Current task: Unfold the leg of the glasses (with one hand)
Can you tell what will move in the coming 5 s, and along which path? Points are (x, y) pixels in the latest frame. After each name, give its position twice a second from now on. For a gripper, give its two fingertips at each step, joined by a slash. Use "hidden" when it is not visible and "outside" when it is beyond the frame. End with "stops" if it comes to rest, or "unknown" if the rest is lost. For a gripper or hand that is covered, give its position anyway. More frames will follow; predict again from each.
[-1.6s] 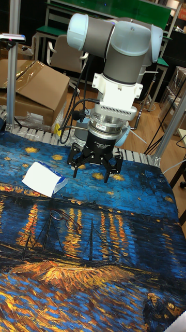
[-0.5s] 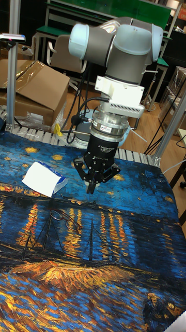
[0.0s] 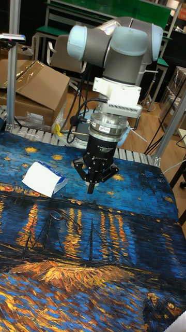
black two-finger gripper: (89, 193)/(91, 193) (88, 193)/(91, 193) (88, 192)/(91, 192) (87, 192)/(89, 193) (85, 193)/(88, 193) (84, 192)/(87, 192) (83, 190)/(86, 190) (79, 186)/(83, 186) (75, 184)/(79, 184) (72, 184)/(74, 184) (71, 181)/(73, 181)

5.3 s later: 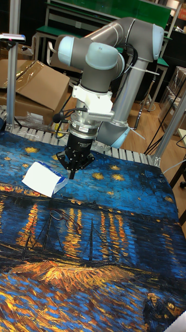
black two-finger gripper: (70, 179)/(72, 179) (68, 186)/(72, 186) (65, 194)/(72, 193) (62, 201)/(71, 200) (62, 205)/(70, 204) (61, 209)/(69, 207) (61, 211)/(69, 208) (61, 212)/(69, 210) (60, 214)/(68, 211) stops

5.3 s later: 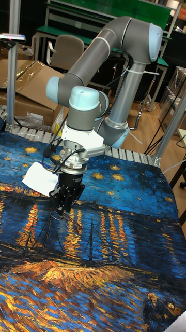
red-framed glasses: (66, 221) (66, 221) (66, 221) (66, 220) (64, 220) (63, 219) (62, 218) (62, 218) (63, 217) (64, 216) (65, 215)
black two-finger gripper: (60, 215)/(68, 212) (61, 215)/(68, 213) (63, 216)/(69, 214) (64, 216)/(68, 214) (65, 215)/(67, 214) (63, 214)/(65, 213) (62, 212)/(64, 212) (63, 211)/(65, 210) (65, 209)/(67, 209) (66, 208)/(68, 208) (67, 207)/(69, 207)

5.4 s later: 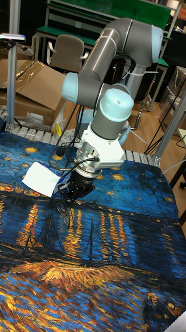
red-framed glasses: (66, 214) (66, 213) (66, 212) (67, 211) (67, 209) (67, 209) (68, 208) (68, 207) (69, 209) (70, 211) (70, 213)
black two-finger gripper: (68, 207)/(70, 206) (69, 205)/(71, 204) (69, 203)/(71, 202) (70, 201)/(72, 200) (70, 198)/(72, 198) (71, 197)/(73, 196) (72, 195)/(74, 195) (73, 194)/(75, 193) (73, 196)/(75, 195) (74, 198)/(76, 197) (74, 200)/(76, 200)

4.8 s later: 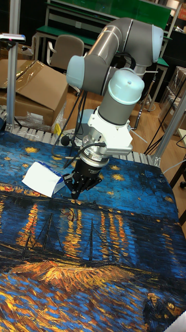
red-framed glasses: (70, 212) (71, 214) (72, 217) (72, 217) (72, 218) (72, 218) (73, 217) (73, 217) (73, 219) (72, 220) (72, 223)
black two-finger gripper: (74, 199)/(76, 199) (74, 202)/(77, 201) (75, 204)/(77, 203) (75, 205)/(78, 204) (75, 205)/(78, 205) (76, 206)/(78, 205) (76, 205)/(78, 204) (77, 205)/(79, 204) (77, 206)/(79, 205) (76, 208)/(79, 207) (75, 213)/(77, 212)

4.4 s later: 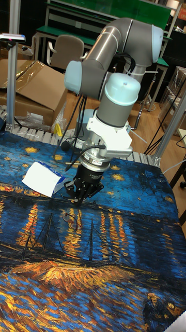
red-framed glasses: (72, 220) (72, 223) (71, 226) (71, 228) (71, 228) stops
black two-finger gripper: (76, 207)/(79, 207) (75, 212)/(78, 211) (74, 216)/(77, 216) (74, 220)/(76, 219) (74, 221)/(78, 220) (74, 222)/(79, 221) (75, 222)/(80, 220) (77, 219)/(80, 219) (78, 218)/(80, 217) (78, 219)/(80, 218) (77, 220)/(79, 219)

